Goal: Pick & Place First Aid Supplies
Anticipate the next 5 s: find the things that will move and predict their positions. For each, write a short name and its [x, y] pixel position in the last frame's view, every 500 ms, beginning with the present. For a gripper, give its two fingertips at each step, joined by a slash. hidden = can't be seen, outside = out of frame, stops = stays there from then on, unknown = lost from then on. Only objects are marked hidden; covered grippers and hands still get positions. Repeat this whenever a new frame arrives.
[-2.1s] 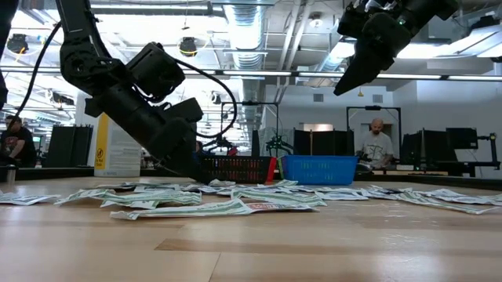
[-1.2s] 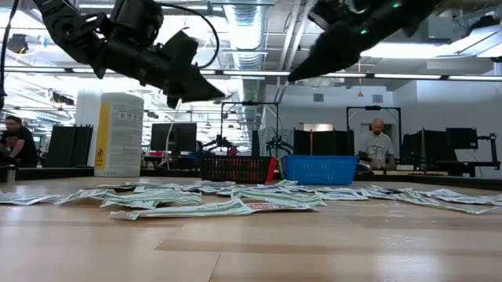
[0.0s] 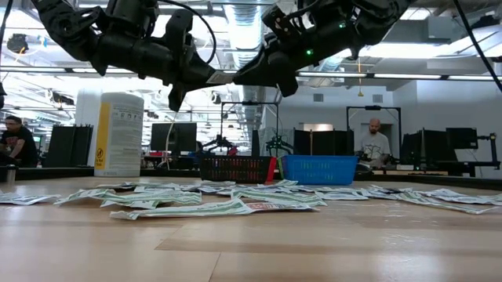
small white packet: [222, 78] [223, 78] [224, 78] [235, 91] [251, 103] [273, 114] [295, 124] [308, 131] hidden hidden hidden
robot's left gripper: [226, 81]/[226, 81] [226, 82]/[226, 82] [226, 82]/[226, 82] [223, 89]/[226, 83] [220, 76]/[224, 68] [220, 77]/[223, 69] [219, 79]/[222, 72] [219, 79]/[222, 71] [215, 93]/[218, 87] [209, 116]/[211, 115] [203, 135]/[206, 137]
robot's right gripper: [235, 82]/[236, 77] [236, 83]/[236, 82] [237, 85]/[237, 85] [242, 93]/[242, 93] [282, 107]/[282, 107] [310, 128]/[310, 128] [312, 129]/[312, 129] [310, 130]/[313, 129] [305, 128]/[307, 127] [303, 128]/[305, 127] [307, 132]/[309, 130]

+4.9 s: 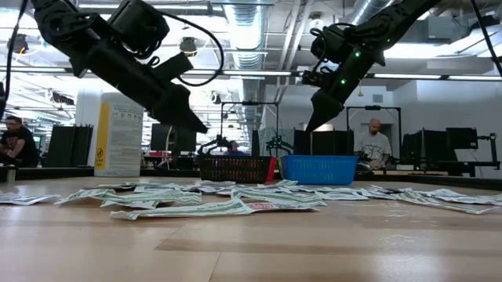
small white packet: [217, 184] [217, 184] [217, 184] [217, 184] [217, 184] [217, 183] [220, 183] [225, 183] [226, 182] [229, 186] [229, 186]
robot's left gripper: [203, 130]/[206, 132] [205, 158]/[212, 155] [208, 165]/[216, 161] [210, 179]/[219, 177] [208, 177]/[217, 175] [206, 181]/[215, 179] [209, 187]/[218, 184] [210, 189]/[219, 187] [222, 144]/[229, 142] [226, 137]/[232, 134] [228, 162]/[235, 161]

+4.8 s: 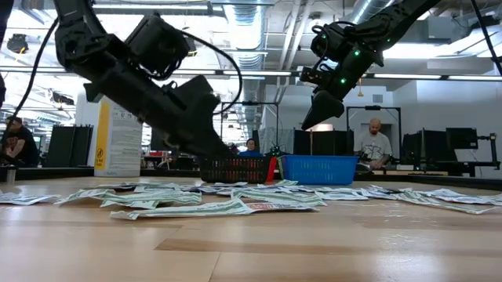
small white packet: [229, 186] [229, 186] [229, 186] [231, 186] [231, 185] [230, 185] [230, 185] [229, 185] [229, 183] [232, 179] [237, 161]
robot's left gripper: [224, 160]/[231, 159] [227, 165]/[234, 166] [223, 183]/[229, 185] [223, 184]/[227, 186] [225, 185]/[225, 185] [228, 175]/[228, 175] [226, 174]/[230, 175] [220, 183]/[226, 184] [218, 186]/[221, 186] [221, 184]/[221, 184] [229, 151]/[229, 151]

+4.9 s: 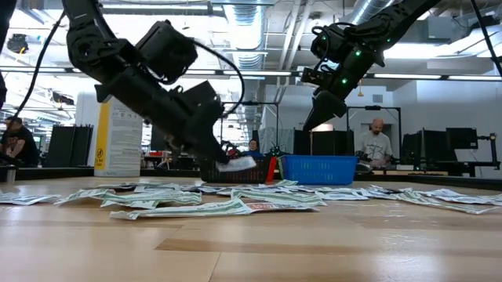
small white packet: [236, 164] [239, 151] [243, 144] [244, 141] [247, 136] [254, 122] [256, 116] [256, 118] [256, 118] [279, 126] [301, 134]
robot's left gripper: [228, 160]/[228, 160] [231, 144]/[231, 144] [233, 141]/[233, 141] [235, 139]/[235, 139] [237, 136]/[237, 136] [243, 122]/[244, 122] [246, 115]/[246, 115] [246, 115]/[246, 115] [246, 113]/[249, 111] [232, 69]/[237, 62] [223, 62]/[225, 54]
robot's right gripper: [304, 131]/[304, 129] [297, 116]/[295, 119] [288, 93]/[285, 100] [281, 111]/[280, 124] [271, 112]/[270, 126] [267, 108]/[266, 122] [262, 107]/[262, 119] [262, 113]/[262, 113] [262, 113]/[262, 113] [281, 118]/[281, 118] [307, 131]/[307, 131]

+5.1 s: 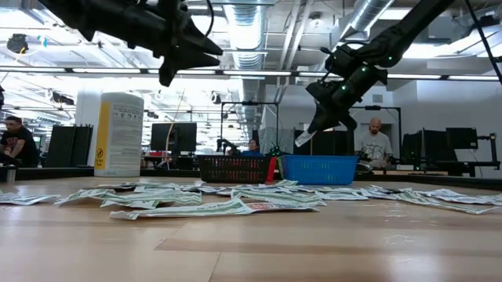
flat white bandage packet: [27, 199] [27, 199] [27, 199] [27, 199] [27, 199] [27, 199] [27, 199] [27, 199] [25, 197] [29, 184] [77, 157]
robot's left gripper: [218, 62]/[221, 54] [195, 71]/[196, 63] [186, 85]/[188, 77] [180, 96]/[181, 89] [130, 89]/[123, 75] [26, 128]/[15, 112] [9, 172]/outside [0, 200]/outside outside [34, 178]/[34, 178] [84, 149]/[84, 149]
robot's right gripper: [308, 132]/[309, 133] [306, 135]/[317, 141] [291, 93]/[298, 103] [297, 93]/[297, 105] [313, 110]/[313, 118] [319, 115]/[317, 121] [319, 116]/[316, 121] [318, 117]/[316, 122] [317, 118]/[316, 122] [312, 115]/[311, 120] [294, 106]/[296, 113]

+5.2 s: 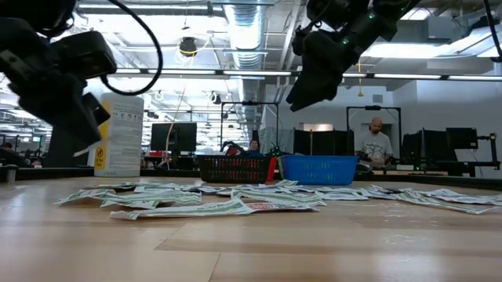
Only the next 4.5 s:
flat white bandage packet: [96, 146] [140, 124] [182, 103] [201, 68] [203, 60] [217, 62] [218, 61] [223, 67] [231, 77] [239, 88]
robot's left gripper: [100, 143]/[100, 143] [142, 130]/[142, 130] [173, 105]/[173, 105] [189, 75]/[189, 75] [195, 67]/[195, 67] [207, 70]/[207, 70] [207, 69]/[207, 68] [208, 66]/[208, 66] [209, 66]/[210, 63] [211, 60]/[212, 52]
robot's right gripper: [288, 101]/[292, 109] [282, 96]/[287, 105] [268, 78]/[274, 90] [249, 36]/[255, 51] [238, 33]/[246, 50] [224, 42]/[233, 58] [225, 47]/[233, 61] [228, 54]/[229, 55] [228, 56]/[228, 56] [247, 83]/[247, 83]

